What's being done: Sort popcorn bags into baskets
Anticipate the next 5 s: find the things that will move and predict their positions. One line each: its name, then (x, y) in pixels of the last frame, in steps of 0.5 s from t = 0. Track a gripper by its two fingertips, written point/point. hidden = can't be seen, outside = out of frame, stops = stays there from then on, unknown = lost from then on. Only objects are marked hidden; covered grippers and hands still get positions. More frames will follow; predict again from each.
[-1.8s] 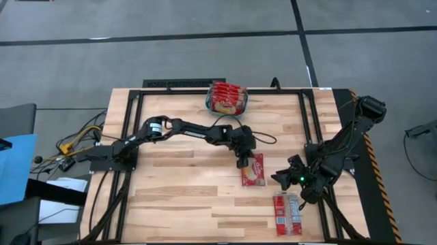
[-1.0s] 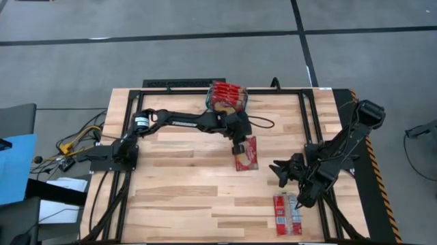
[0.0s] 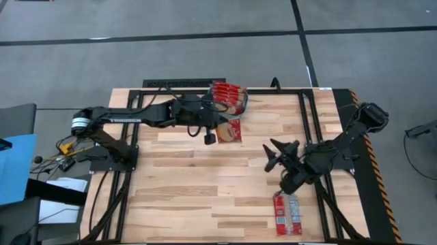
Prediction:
red popcorn bag: (229, 127) (229, 127) (227, 123) (228, 126) (229, 128) (233, 126) (231, 118) (229, 108) (227, 100) (228, 103) (227, 105)
robot's left gripper: (228, 120)/(228, 120) (229, 117)/(229, 117) (228, 116)/(228, 116) (229, 117)/(229, 117) (221, 115)/(221, 119) (234, 113)/(233, 126) (230, 117)/(230, 117) (227, 101)/(227, 101) (224, 89)/(224, 89) (227, 93)/(227, 93) (226, 96)/(226, 96)
robot's right gripper: (264, 144)/(271, 138) (244, 134)/(250, 126) (235, 135)/(239, 125) (236, 130)/(237, 127) (243, 132)/(243, 132) (248, 128)/(248, 128) (242, 127)/(242, 127) (236, 107)/(237, 105) (236, 93)/(239, 86) stops

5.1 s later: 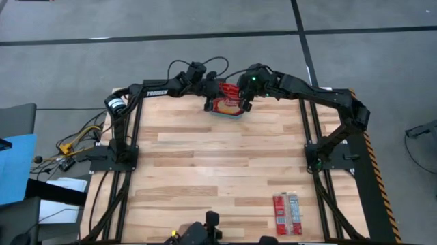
robot's left gripper: (226, 95)/(226, 95) (227, 94)/(227, 94) (223, 97)/(223, 97) (220, 101)/(220, 103) (221, 96)/(220, 103) (223, 100)/(222, 106) (223, 92)/(223, 100) (229, 113)/(227, 120) (226, 136)/(226, 142) (225, 155)/(224, 160) (221, 158)/(221, 164)
robot's right gripper: (237, 92)/(240, 87) (235, 98)/(237, 93) (231, 104)/(233, 99) (226, 111)/(228, 107) (229, 114)/(231, 110) (231, 113)/(233, 109) (233, 119)/(236, 115) (247, 141)/(249, 137) (259, 167)/(261, 163) (274, 185)/(276, 182) (285, 200)/(292, 195)

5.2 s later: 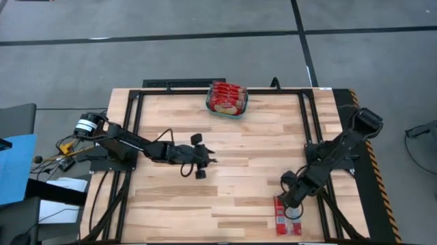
red popcorn bag: (287, 214) (270, 220) (251, 169) (250, 169) (247, 167) (248, 164) (244, 163) (240, 162) (236, 154) (229, 122) (226, 108)
robot's left gripper: (217, 153)/(217, 159) (212, 152)/(213, 157) (214, 145)/(215, 150) (214, 137)/(216, 142) (215, 141)/(216, 146) (217, 147)/(217, 153) (221, 145)/(220, 159) (225, 151)/(224, 159) (225, 153)/(225, 154) (217, 112)/(218, 112) (217, 99)/(217, 99)
robot's right gripper: (288, 202)/(297, 196) (271, 195)/(275, 193) (246, 160)/(247, 159) (256, 184)/(258, 173) (255, 181)/(256, 173) (253, 176)/(253, 175) (257, 171)/(257, 171) (253, 168)/(253, 168) (250, 164)/(250, 163) (255, 120)/(261, 112) (256, 113)/(262, 106)

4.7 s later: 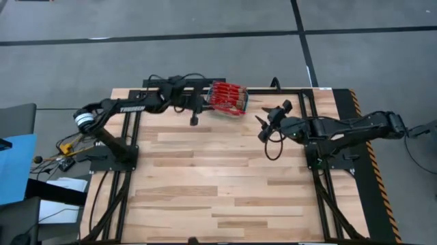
robot's left gripper: (215, 107)/(215, 108) (217, 101)/(217, 101) (216, 101)/(216, 101) (216, 101)/(216, 101) (216, 105)/(216, 105) (215, 103)/(215, 105) (214, 100)/(215, 107) (207, 95)/(208, 102) (206, 98)/(206, 105) (204, 114)/(204, 117) (189, 123)/(189, 124)
robot's right gripper: (255, 116)/(262, 108) (257, 110)/(263, 104) (258, 108)/(263, 102) (258, 108)/(263, 102) (258, 109)/(263, 103) (258, 109)/(263, 103) (257, 113)/(262, 107) (240, 126)/(242, 123) (241, 113)/(243, 111) (240, 117)/(240, 115) (264, 122)/(264, 122)

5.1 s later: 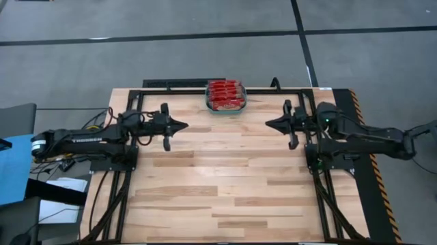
robot's left gripper: (188, 124)/(188, 124) (182, 129)/(182, 129) (176, 134)/(176, 134) (172, 136)/(172, 136) stops
robot's right gripper: (266, 123)/(266, 123) (267, 133)/(267, 133) (271, 137)/(271, 137) (272, 139)/(272, 139) (274, 142)/(274, 142) (273, 145)/(273, 143) (271, 148)/(270, 147) stops

